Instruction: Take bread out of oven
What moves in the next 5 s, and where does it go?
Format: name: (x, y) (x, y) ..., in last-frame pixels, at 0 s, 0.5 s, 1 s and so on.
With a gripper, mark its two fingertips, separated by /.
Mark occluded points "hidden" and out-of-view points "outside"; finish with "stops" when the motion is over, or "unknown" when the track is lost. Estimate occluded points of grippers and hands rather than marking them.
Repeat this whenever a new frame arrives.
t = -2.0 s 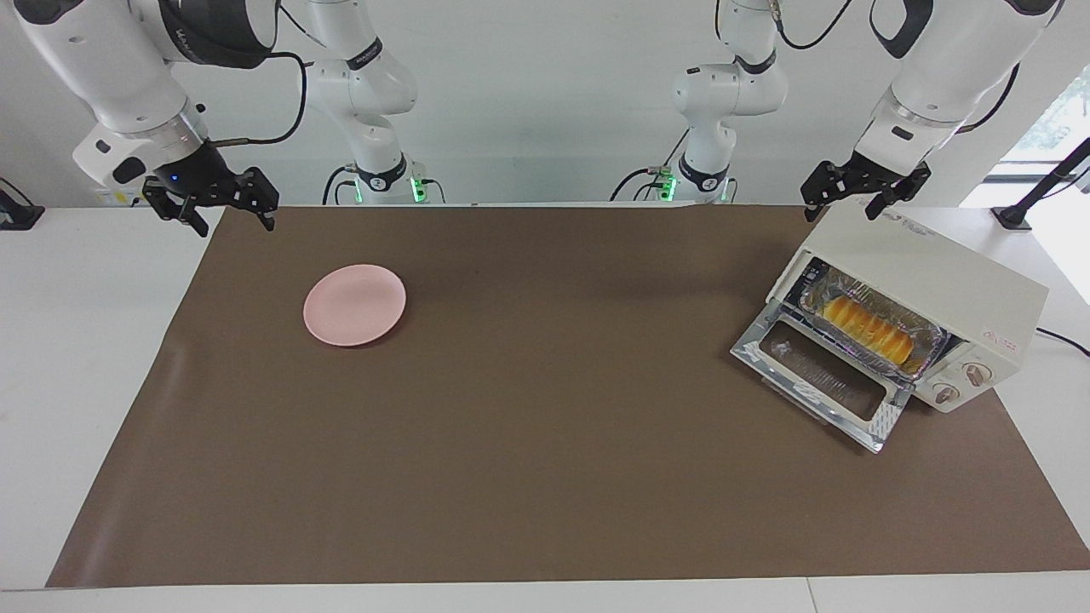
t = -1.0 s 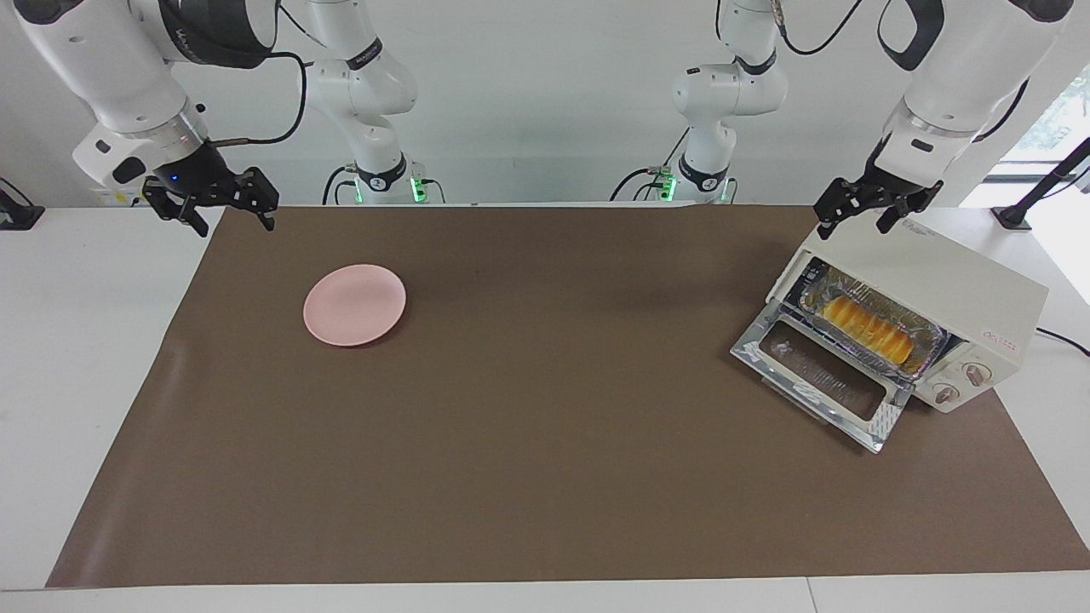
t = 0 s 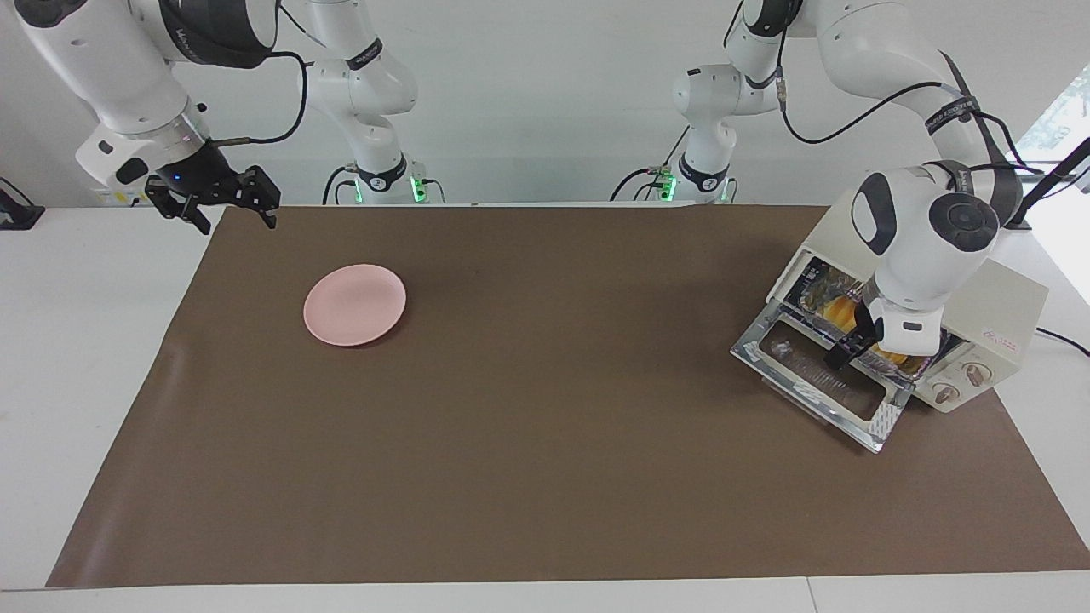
foil tray: (869, 324) (869, 324) (870, 329) (849, 361) (674, 344) (614, 338) (590, 343) (581, 344) stops
yellow ridged bread: (869, 330) (869, 330) (865, 336) (844, 361) (661, 351) (605, 345) (583, 350) stops
robot's left gripper: (839, 369)/(876, 341) (829, 365)/(860, 336) (829, 356)/(841, 344) (806, 363)/(807, 362) (630, 340)/(631, 340) (574, 333)/(575, 333) (550, 337)/(551, 337) (542, 344)/(573, 340) (673, 319)/(724, 303) (787, 235)/(840, 222) (793, 214)/(845, 202)
robot's right gripper: (208, 229)/(270, 224) (208, 229)/(270, 224) (208, 229)/(270, 224) (208, 229)/(270, 224) (208, 229)/(270, 224) (209, 229)/(270, 223) (206, 228)/(267, 223) (209, 228)/(269, 222) (283, 243)/(341, 243) (377, 284)/(430, 288) (448, 317)/(497, 324)

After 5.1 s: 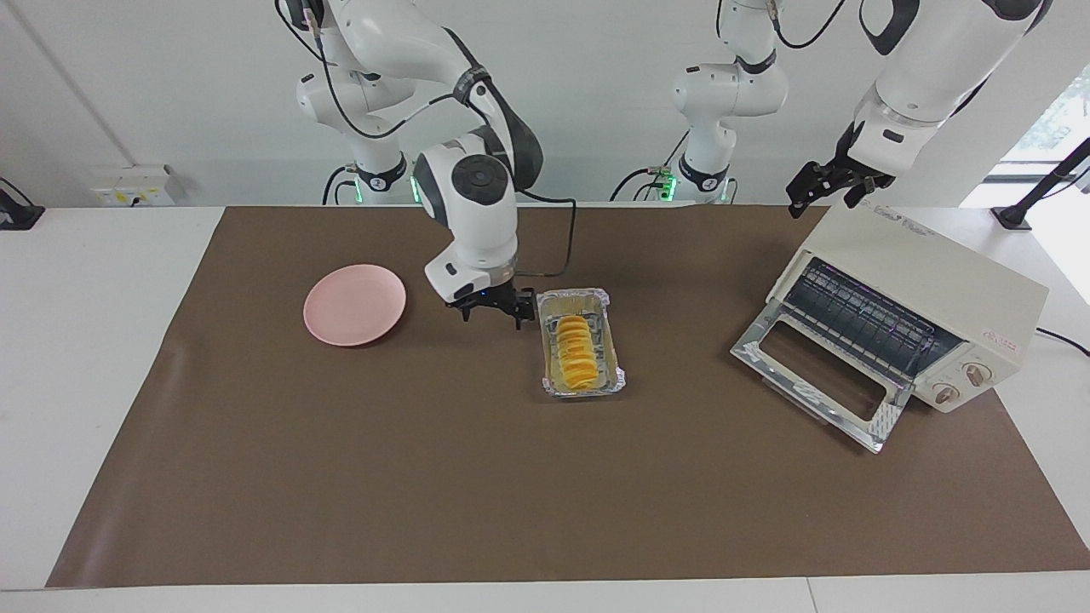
foil tray: (581, 344) (581, 344) (581, 344) (581, 344) (565, 348) (537, 355) (424, 378) (347, 404) (351, 424) stops
yellow ridged bread: (577, 351) (577, 351) (577, 351) (577, 351) (563, 355) (533, 363) (423, 387) (349, 414) (354, 434) stops
robot's right gripper: (471, 319)/(519, 327) (507, 332)/(553, 338) (510, 344)/(554, 346) (525, 355)/(549, 354) (538, 358)/(539, 358) (507, 362)/(508, 362) (370, 390)/(371, 390) (300, 423)/(301, 423) (312, 438)/(312, 438) (312, 446)/(322, 444) (287, 426)/(341, 414)

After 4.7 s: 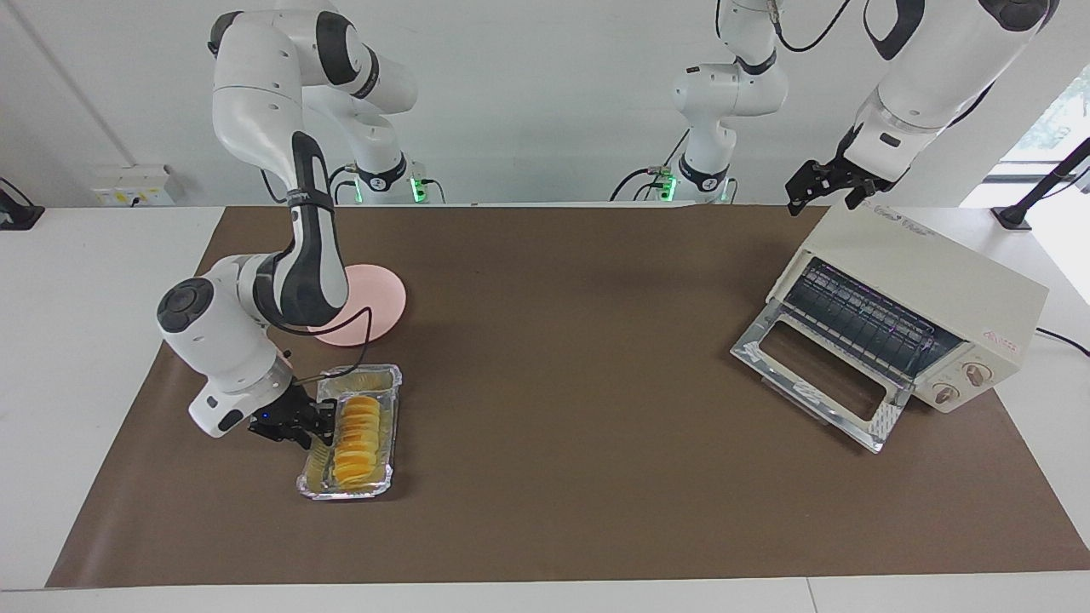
yellow ridged bread: (356, 441) (356, 441) (356, 441) (356, 441) (356, 441) (357, 442) (358, 434) (347, 388) (350, 339) (361, 298) (368, 307)
robot's right gripper: (304, 440)/(332, 435) (298, 424)/(353, 413) (318, 430)/(373, 422) (324, 438)/(377, 430) (331, 441)/(375, 435) (353, 441)/(362, 440) (353, 431)/(358, 430) (341, 390)/(346, 390) (345, 318)/(350, 317) (360, 296)/(364, 296) (365, 307)/(370, 307)

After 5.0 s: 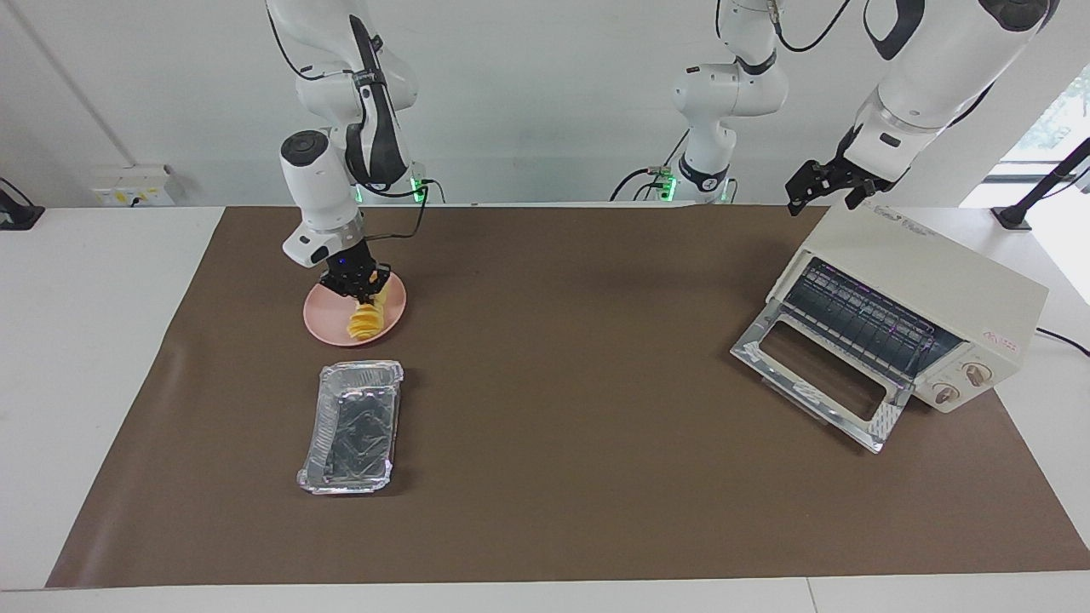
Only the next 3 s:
robot's right gripper: (365, 307)/(370, 307) (355, 308)/(379, 306) (323, 289)/(373, 284) (273, 257)/(330, 248) (235, 195)/(296, 186) (223, 208)/(284, 201) (211, 218)/(273, 212)

